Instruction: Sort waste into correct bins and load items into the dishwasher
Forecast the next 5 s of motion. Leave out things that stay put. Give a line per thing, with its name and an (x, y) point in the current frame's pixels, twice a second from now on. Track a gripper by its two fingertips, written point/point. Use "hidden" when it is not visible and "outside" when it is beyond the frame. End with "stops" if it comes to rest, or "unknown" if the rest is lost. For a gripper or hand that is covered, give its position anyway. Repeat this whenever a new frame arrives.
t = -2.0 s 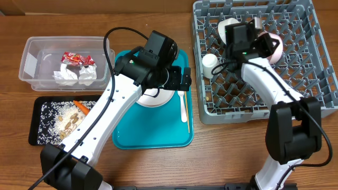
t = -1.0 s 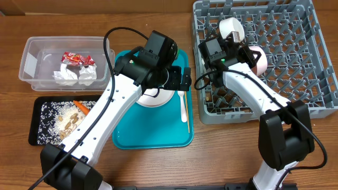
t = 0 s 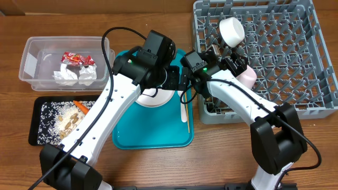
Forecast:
pale pink plate: (154, 85) (154, 85) (154, 85) (154, 85) (154, 85) (154, 85) (157, 90) (163, 90) (167, 76) (192, 79) (200, 81)
robot's left gripper: (162, 81)/(188, 82) (163, 81)/(189, 81) (163, 79)/(190, 80) (138, 89)/(160, 88) (126, 106)/(141, 100) (131, 106)/(142, 100) (134, 107)/(141, 103) (138, 104)/(138, 104) (135, 82)/(135, 82) (167, 81)/(167, 81) (172, 81)/(172, 81)
robot's right gripper: (228, 75)/(246, 61) (249, 60)/(279, 58) (252, 72)/(274, 83) (249, 75)/(270, 86) (249, 75)/(270, 87) (249, 75)/(270, 87) (249, 75)/(270, 87) (249, 75)/(270, 86) (249, 74)/(270, 86) (241, 74)/(261, 84) (225, 78)/(243, 83)

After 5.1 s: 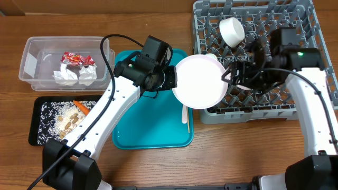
pale pink plate: (200, 81) (200, 82) (200, 82) (199, 82) (199, 81) (209, 65) (237, 39) (262, 30) (275, 33) (273, 38) (270, 42)
robot's left gripper: (172, 81)/(172, 81) (172, 82)/(172, 82) (172, 82)/(172, 82) (171, 82)/(173, 82) (167, 83)/(178, 81) (159, 83)/(184, 79) stops
robot's right gripper: (222, 80)/(239, 83) (218, 84)/(229, 84) (218, 82)/(228, 83) (224, 83)/(224, 83) (223, 81)/(224, 81) (235, 66)/(235, 66) (263, 44)/(264, 44) (292, 32)/(292, 32) (297, 41)/(298, 41) (305, 43)/(306, 43) (293, 46)/(293, 46)

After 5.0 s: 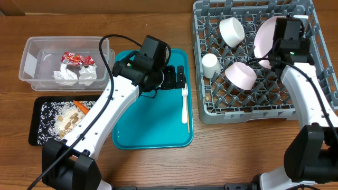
pale pink plate: (271, 42) (263, 42) (259, 40) (264, 40) (268, 41) stops
robot's left gripper: (159, 83)/(184, 79) (159, 83)/(184, 79) (159, 83)/(184, 79) (159, 83)/(184, 79) (159, 83)/(184, 79) (133, 82)/(160, 76) (68, 71)/(97, 58) (55, 74)/(83, 59) stops
robot's right gripper: (295, 46)/(295, 46) (277, 46)/(278, 46) (258, 46)/(275, 46) (256, 41)/(283, 42) (237, 62)/(263, 67) (216, 74)/(237, 80) (169, 90)/(190, 88) (164, 97)/(185, 96) (171, 96)/(187, 96) (173, 100)/(188, 101) (174, 103)/(189, 104)

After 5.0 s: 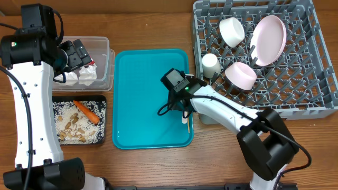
white plastic fork: (185, 103) (185, 103) (185, 103) (183, 103) (182, 103) (182, 103) (182, 103) (182, 103) (180, 103) (175, 103) (175, 104)
robot's right gripper: (174, 103)/(189, 104) (173, 104)/(188, 104) (175, 105)/(190, 104) (172, 108)/(187, 106) (175, 101)/(191, 98) (171, 99)/(187, 97) (162, 100)/(182, 98) (170, 100)/(181, 100) (173, 103)/(182, 103) (173, 105)/(182, 104) (175, 106)/(178, 106)

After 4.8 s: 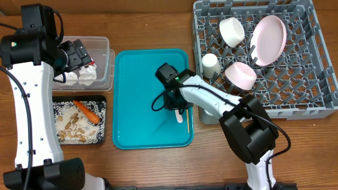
white plastic fork: (175, 103) (175, 104) (172, 96) (178, 86) (187, 80) hidden hidden (237, 70) (235, 71) (232, 72) (222, 80)
robot's right gripper: (174, 106)/(179, 105) (175, 106)/(178, 106) (171, 97)/(173, 97) (174, 92)/(174, 92) (212, 73)/(212, 73) (259, 65)/(259, 65) (242, 66)/(243, 66) (236, 70)/(236, 70) (234, 71)/(234, 71) (229, 72)/(229, 72) (224, 72)/(233, 71)

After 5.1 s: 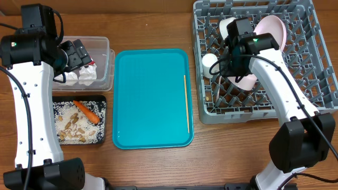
robot's right gripper: (224, 72)/(233, 71) (201, 77)/(210, 76) (175, 93)/(183, 91) (176, 99)/(184, 97) (177, 102)/(186, 101) (179, 103)/(188, 101) (179, 103)/(188, 101) (179, 106)/(188, 104) (181, 105)/(187, 104) (183, 105)/(185, 105) (184, 105)/(184, 105)

